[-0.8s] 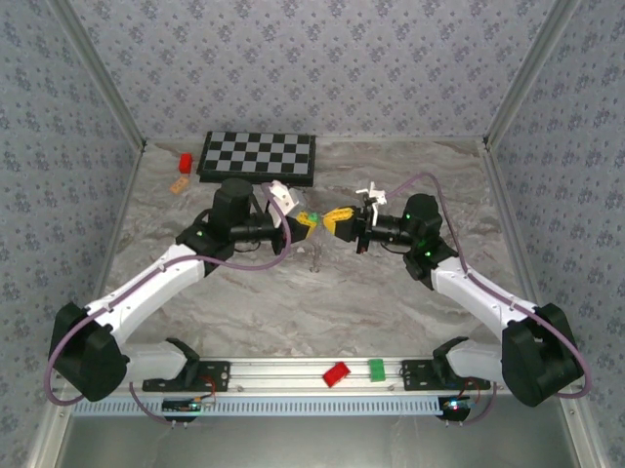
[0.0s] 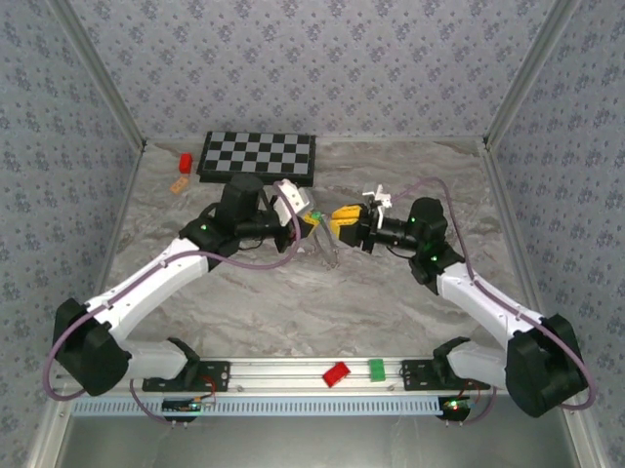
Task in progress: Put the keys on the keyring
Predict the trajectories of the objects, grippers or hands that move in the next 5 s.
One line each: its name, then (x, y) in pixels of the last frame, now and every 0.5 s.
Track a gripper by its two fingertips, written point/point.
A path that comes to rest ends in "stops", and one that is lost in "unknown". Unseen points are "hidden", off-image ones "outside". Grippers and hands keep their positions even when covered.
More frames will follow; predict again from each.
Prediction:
large flat metal keyring: (325, 238) (338, 223) (354, 206) (356, 202) (352, 210) (346, 226) (339, 236) (335, 239) stops
key with small green tag: (316, 215) (330, 204) hidden hidden hidden hidden hidden hidden hidden (321, 239) (321, 239)
key with long green tag: hidden hidden (338, 203) (333, 205) hidden hidden hidden hidden hidden (307, 269) (307, 269)
robot's left gripper: (316, 221)/(316, 221) (326, 209)/(326, 209) (345, 194)/(345, 194) (347, 193)/(347, 193) (336, 226)/(336, 226) (322, 249)/(322, 249) (311, 262)/(312, 262) (305, 270)/(305, 270) (300, 275)/(302, 277) (294, 276)/(298, 280) (260, 221)/(276, 226)
robot's right gripper: (330, 223)/(333, 216) (354, 237)/(377, 216) (378, 234)/(409, 221) (380, 234)/(412, 224) stops

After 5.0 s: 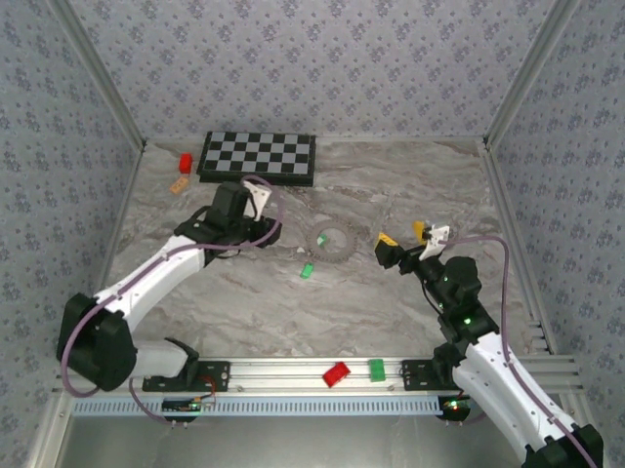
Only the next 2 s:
robot's left gripper: (261, 221)/(277, 227) (165, 213)/(203, 203) (155, 233)/(190, 224) (172, 236)/(206, 231) (173, 225)/(206, 221)
robot's right gripper: (381, 234)/(412, 225) (398, 223)/(433, 223) (413, 223)/(450, 226) (417, 224)/(452, 226) (419, 220)/(453, 222)

